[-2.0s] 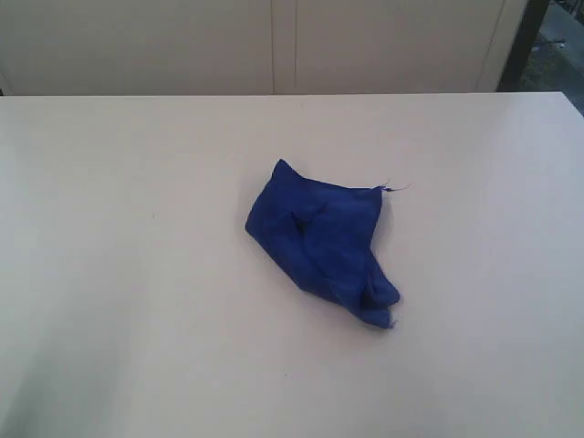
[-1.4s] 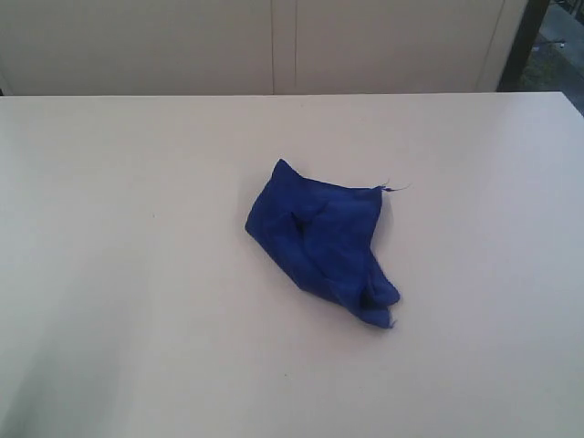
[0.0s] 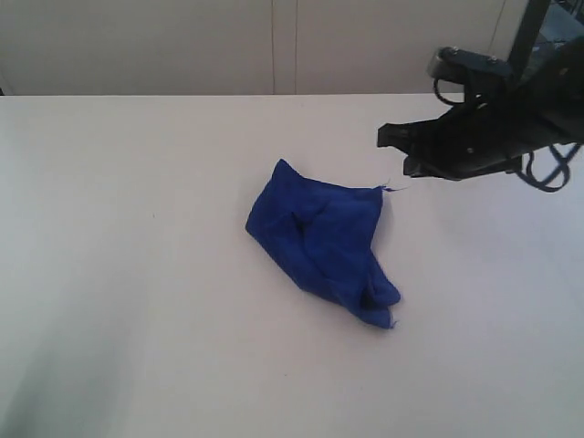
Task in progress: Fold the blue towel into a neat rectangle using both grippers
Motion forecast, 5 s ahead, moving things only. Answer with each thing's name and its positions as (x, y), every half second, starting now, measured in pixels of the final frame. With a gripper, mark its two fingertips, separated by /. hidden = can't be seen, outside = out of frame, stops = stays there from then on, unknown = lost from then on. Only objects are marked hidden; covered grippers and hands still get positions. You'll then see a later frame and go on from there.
robot's right gripper: (408, 169)/(410, 169) (375, 176)/(392, 179) (365, 184)/(380, 187) (366, 183)/(381, 185) (370, 193)/(378, 194) (374, 172)/(374, 172) (377, 135)/(378, 135) (385, 185)/(386, 185) (397, 232)/(398, 232) (397, 240)/(397, 239) (400, 239)/(401, 239)

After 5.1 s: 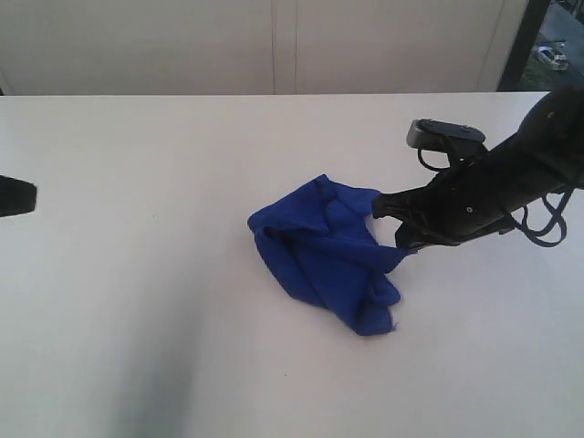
blue towel: (328, 252) (328, 252) (328, 253) (328, 253) (328, 251) (325, 251) (314, 282) (303, 314) (293, 339) (284, 340) (278, 318)
robot's left gripper: (19, 196)/(22, 196) (179, 198)/(182, 200) (267, 208)/(270, 210) (301, 217)/(316, 244) (317, 218)/(320, 224) (249, 153)/(252, 156) (120, 59)/(125, 62) outside outside outside (33, 159)/(37, 161)
robot's right gripper: (399, 242)/(400, 242) (399, 242)/(399, 242) (398, 265)/(398, 265) (398, 263)/(398, 263) (398, 261)/(399, 261) (402, 231)/(403, 231) (450, 144)/(451, 144) outside outside (517, 189)/(518, 189) (491, 179)/(491, 179)

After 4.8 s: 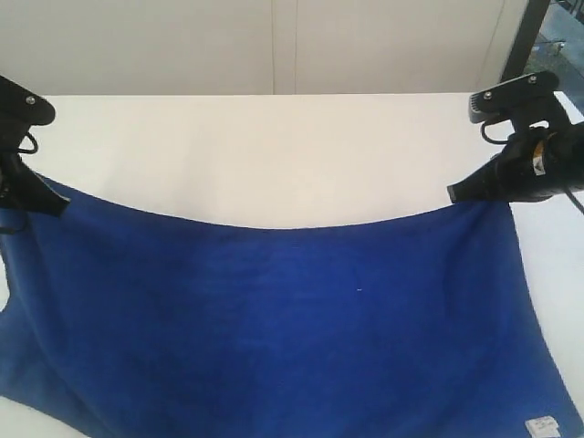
blue towel: (278, 327) (278, 306) (277, 285) (276, 280) (275, 275) (275, 272) (275, 272) (276, 273) stops
robot's left gripper: outside/(5, 162) (62, 147)/(67, 149) (54, 167)/(58, 167) (57, 157)/(61, 157) (31, 149)/(69, 154) (4, 133)/(48, 139) (25, 214)/(29, 215) (30, 277)/(34, 278) (30, 283)/(34, 283) (31, 282)/(35, 283) (5, 310)/(9, 311)
robot's right gripper: (494, 183)/(495, 182) (494, 171)/(495, 171) (484, 170)/(485, 170) (480, 165)/(481, 165) (470, 172)/(489, 168) (498, 155)/(527, 150) (521, 220)/(521, 220) (520, 329)/(520, 329) (533, 354)/(533, 354) (525, 272)/(526, 272) (524, 265)/(524, 265)

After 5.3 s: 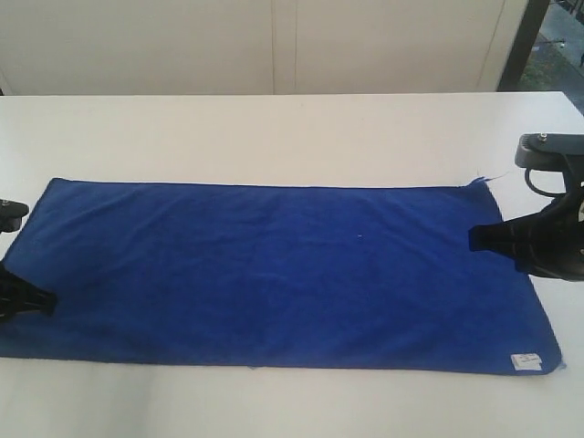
blue towel: (273, 277) (273, 277) (273, 277) (281, 274) (291, 270) (304, 266) (314, 264) stops
robot's right gripper: (523, 265)/(523, 265) (519, 255)/(519, 255) (498, 215)/(498, 215) (486, 220)/(486, 220) (506, 209)/(506, 209) (515, 205)/(515, 205) (539, 203)/(539, 203) (568, 203)/(568, 203) (544, 235)/(575, 239) (551, 238)/(582, 243) (538, 243)/(568, 248)

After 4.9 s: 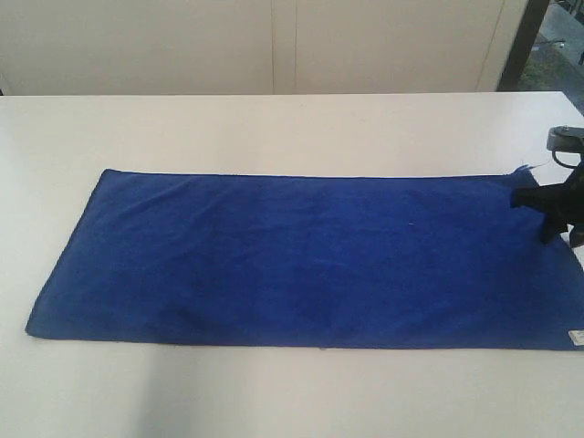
blue towel: (318, 263) (318, 263) (365, 260) (361, 252) (302, 254) (268, 258) (253, 259) (245, 258) (245, 258) (245, 258) (276, 251)
robot's right gripper: (540, 243)/(570, 248) (549, 245)/(551, 246) outside outside (339, 108)/(341, 108) (202, 228)/(203, 227) (143, 168)/(145, 167) (129, 243)/(132, 241) (190, 159)/(215, 147) (322, 178)/(322, 178) (376, 187)/(376, 187)

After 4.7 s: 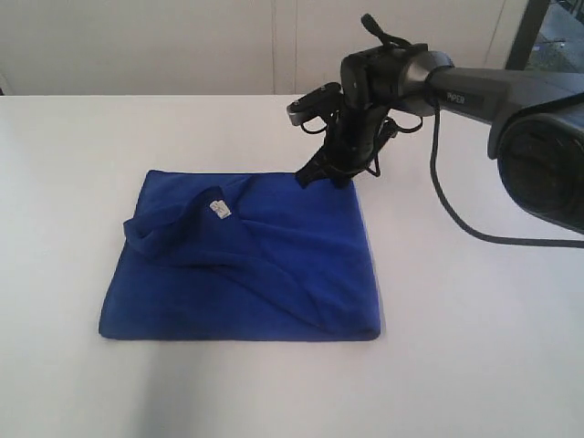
blue towel: (245, 258) (298, 247) (337, 246) (342, 255) (340, 259) (331, 256) (324, 251) (319, 244) (317, 240) (327, 244) (343, 252)
robot's right gripper: (335, 182)/(335, 182) (427, 199)/(427, 199) (469, 241)/(469, 241) (483, 263)/(483, 263) (266, 217)/(266, 217) (219, 217)/(219, 217) (222, 185)/(222, 185) (255, 139)/(255, 139) (391, 222)/(391, 221) (446, 277)/(446, 277) (472, 304)/(472, 304)

